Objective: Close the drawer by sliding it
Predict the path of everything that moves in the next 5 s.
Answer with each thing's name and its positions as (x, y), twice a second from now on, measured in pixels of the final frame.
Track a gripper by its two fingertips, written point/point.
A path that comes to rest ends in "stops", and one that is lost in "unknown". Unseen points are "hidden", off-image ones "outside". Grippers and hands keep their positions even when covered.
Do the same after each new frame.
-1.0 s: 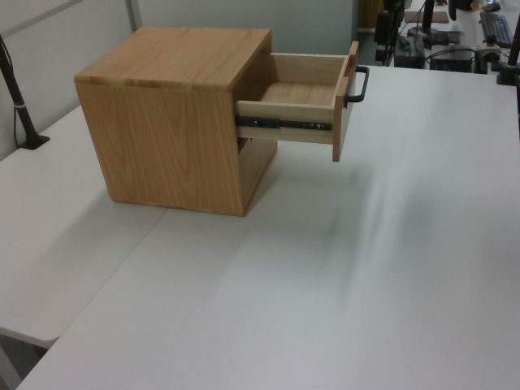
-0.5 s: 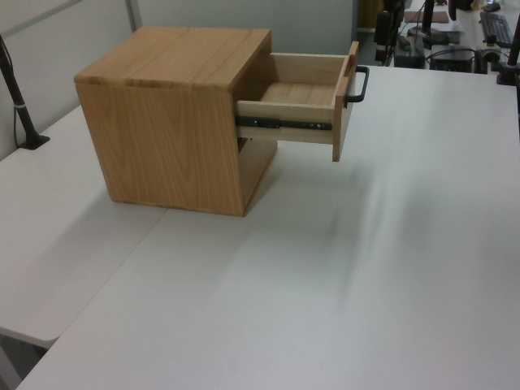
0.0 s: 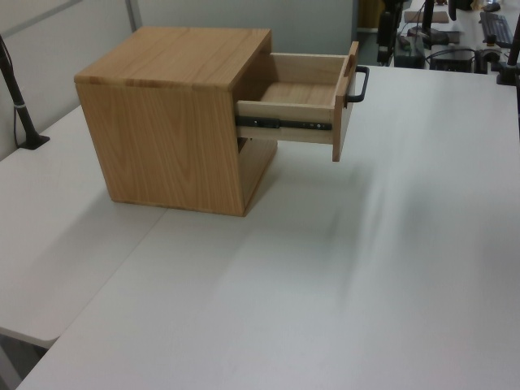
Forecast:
wooden drawer with black handle: (288, 99) (288, 99) (288, 99) (280, 99) (258, 97) (234, 95) (215, 94) (204, 93) stops
gripper: (389, 48)/(383, 63) (389, 63)/(392, 78) (392, 88)/(391, 91) (366, 97)/(366, 97) (341, 94)/(341, 94) (313, 96)/(313, 96) (291, 86)/(291, 86) (279, 84)/(279, 84) (284, 84)/(284, 84) (346, 78)/(344, 78) (399, 51)/(382, 60)

